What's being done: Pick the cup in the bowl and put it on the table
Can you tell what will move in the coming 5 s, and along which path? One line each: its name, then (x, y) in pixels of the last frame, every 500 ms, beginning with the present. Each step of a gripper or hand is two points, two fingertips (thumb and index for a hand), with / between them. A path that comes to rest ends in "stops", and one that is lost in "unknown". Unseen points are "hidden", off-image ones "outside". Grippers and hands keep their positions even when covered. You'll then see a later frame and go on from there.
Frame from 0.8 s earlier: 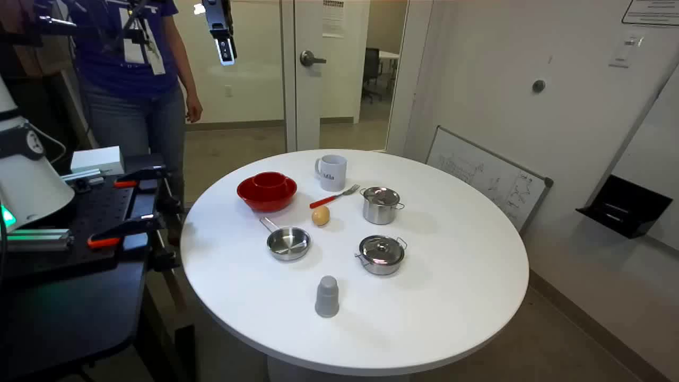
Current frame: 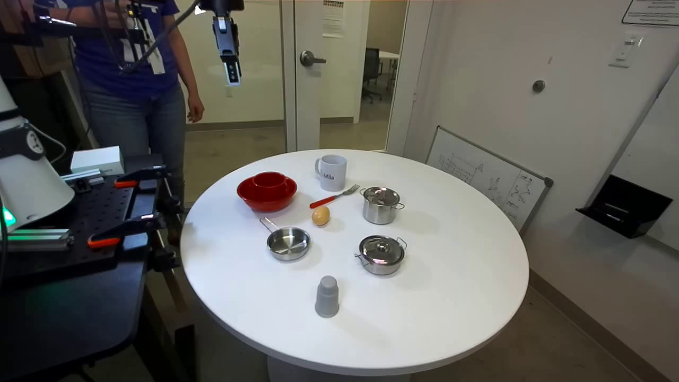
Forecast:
red cup: (269, 187) (269, 187) (269, 187) (269, 187) (269, 187) (269, 187) (269, 187) (272, 185) (277, 180) (287, 164) (290, 146)
human hand on the left: (129, 21)/(136, 25) (146, 45)/(154, 51) (105, 23)/(112, 30) (77, 9)/(84, 17) (86, 21)/(94, 30) (95, 33)/(104, 43) (95, 28)/(105, 43) (85, 11)/(97, 26) outside outside (132, 1)/(140, 4)
gripper: (238, 85)/(238, 78) (248, 127)/(253, 115) (254, 158)/(259, 146) (256, 162)/(261, 148) (262, 179)/(265, 162) (266, 188)/(269, 171) (265, 199)/(268, 186) (269, 195)/(270, 194) (274, 191)/(275, 190) (288, 169)/(288, 168) (294, 148)/(293, 147)

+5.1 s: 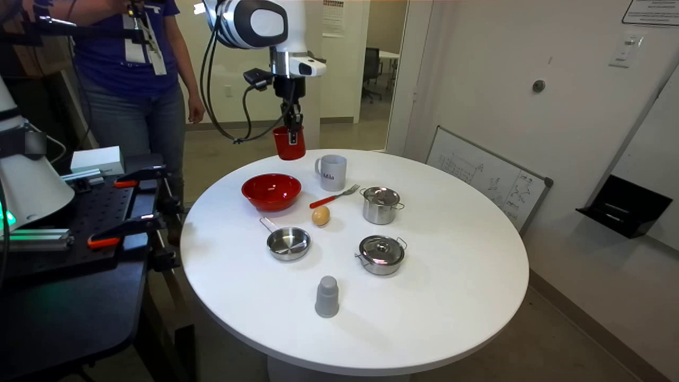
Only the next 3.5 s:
red cup: (290, 142) (290, 144) (290, 158) (291, 166) (292, 170) stops
human hand on the left: (132, 1)/(140, 4) (153, 5)/(163, 8) (160, 18)/(171, 24) (163, 21)/(173, 28) (164, 24)/(175, 29) (164, 25)/(175, 30) (159, 21)/(170, 25) outside
gripper: (294, 145)/(293, 144) (298, 146)/(297, 145) (300, 161)/(299, 160) (302, 172)/(301, 171) (304, 174)/(302, 173) (304, 176)/(303, 175) (307, 177)/(302, 174) (316, 176)/(301, 167)

